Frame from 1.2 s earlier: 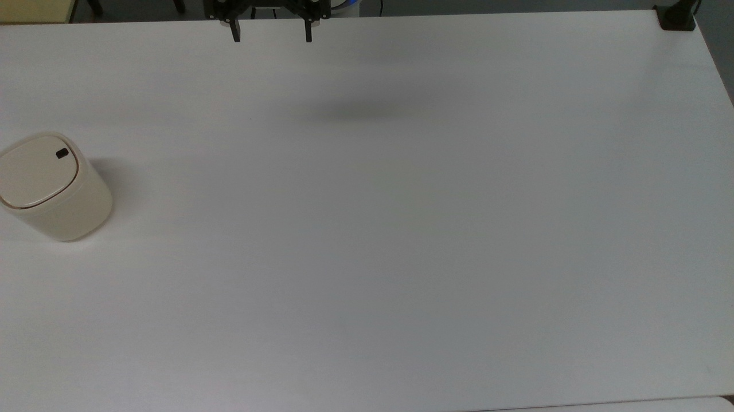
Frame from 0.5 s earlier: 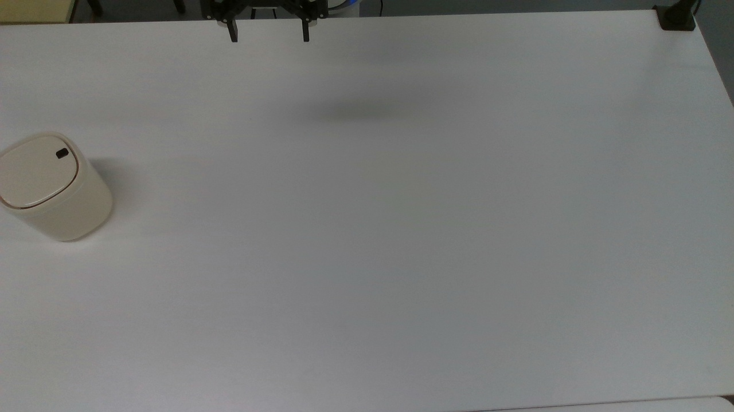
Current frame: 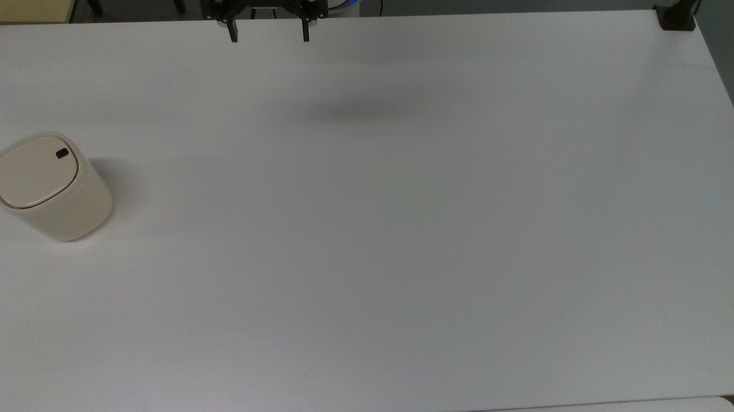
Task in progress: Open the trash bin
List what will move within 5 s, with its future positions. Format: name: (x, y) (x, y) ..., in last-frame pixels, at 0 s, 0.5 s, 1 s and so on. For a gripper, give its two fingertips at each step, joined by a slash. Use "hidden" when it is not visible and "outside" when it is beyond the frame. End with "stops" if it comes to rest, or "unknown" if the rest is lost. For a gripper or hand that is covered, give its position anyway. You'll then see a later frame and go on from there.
gripper: (235, 40)/(300, 39) (234, 40)/(299, 39) (232, 39)/(296, 39) (234, 39)/(299, 39) (237, 40)/(301, 39) (265, 46)/(275, 46) (242, 44)/(242, 44) (152, 82)/(153, 83) (66, 113)/(66, 113) (44, 139)/(44, 139) (50, 159)/(51, 159)

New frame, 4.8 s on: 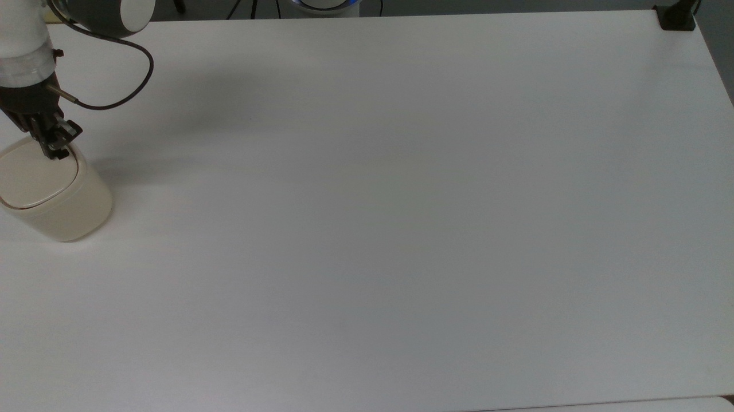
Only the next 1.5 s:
gripper: (51, 157)/(51, 157) (45, 156)/(45, 156) (142, 122)/(143, 123) (265, 80)/(266, 81)

